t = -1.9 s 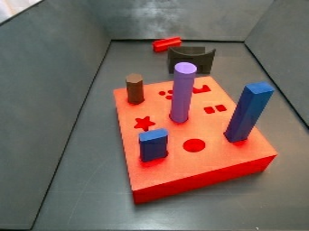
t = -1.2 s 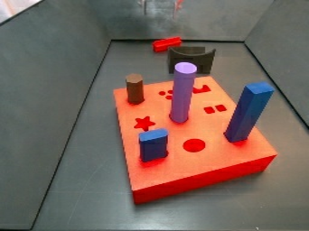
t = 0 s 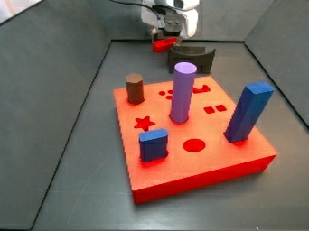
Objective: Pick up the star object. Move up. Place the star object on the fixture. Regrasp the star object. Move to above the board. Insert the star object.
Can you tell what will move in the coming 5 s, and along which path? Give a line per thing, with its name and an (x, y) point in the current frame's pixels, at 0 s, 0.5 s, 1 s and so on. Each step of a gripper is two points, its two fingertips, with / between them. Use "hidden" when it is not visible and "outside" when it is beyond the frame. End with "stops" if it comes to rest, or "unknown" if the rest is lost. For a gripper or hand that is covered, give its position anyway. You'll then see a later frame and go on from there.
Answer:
red star-shaped peg: (167, 44) (167, 45) (166, 44) (167, 41) (168, 24) (169, 4) hidden (185, 2) (204, 8) (204, 6) (197, 5)
gripper: (174, 53)/(156, 46) (169, 51)/(161, 48) (168, 51)/(160, 48) (169, 47)/(161, 44) (170, 32)/(162, 28) (171, 11)/(162, 8) outside (193, 6)/(179, 5) (213, 17)/(197, 17) (210, 11)/(194, 11) (205, 6)/(190, 7)

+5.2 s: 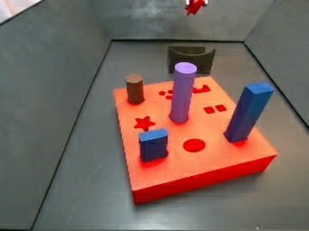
red star-shaped peg: (195, 5) (193, 20) (191, 47) (191, 51) stops
gripper: (205, 6)/(190, 7) (202, 26)/(188, 26) (199, 52)/(186, 51) (199, 56)/(187, 55) (210, 45)/(181, 44) (215, 21)/(183, 20) (222, 3)/outside (221, 3)/outside (219, 3)/outside outside outside

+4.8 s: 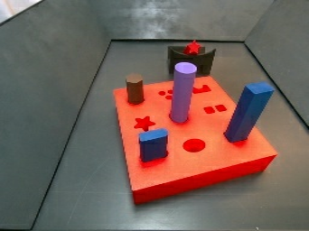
red star-shaped peg: (192, 50) (192, 50) (192, 50) (192, 50) (192, 50) (191, 50) (190, 48) (189, 37) hidden hidden hidden
gripper: outside outside outside (208, 17)/(177, 16) (205, 36)/(176, 37) (204, 51)/(176, 51) (198, 51)/(182, 52) (196, 37)/(183, 37) (197, 16)/(183, 16) outside outside

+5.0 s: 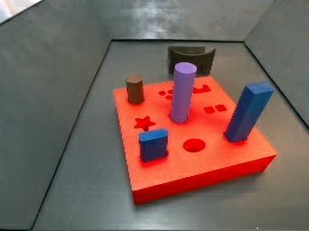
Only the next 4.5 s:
red star-shaped peg: hidden hidden hidden (154, 0) (141, 3) (132, 19) (142, 51) (148, 79) (145, 95) (144, 100)
gripper: outside outside outside outside outside (143, 3)/(113, 1) (159, 48)/(133, 45) (162, 75)/(138, 72) (159, 92)/(136, 89) (152, 101)/(129, 96)

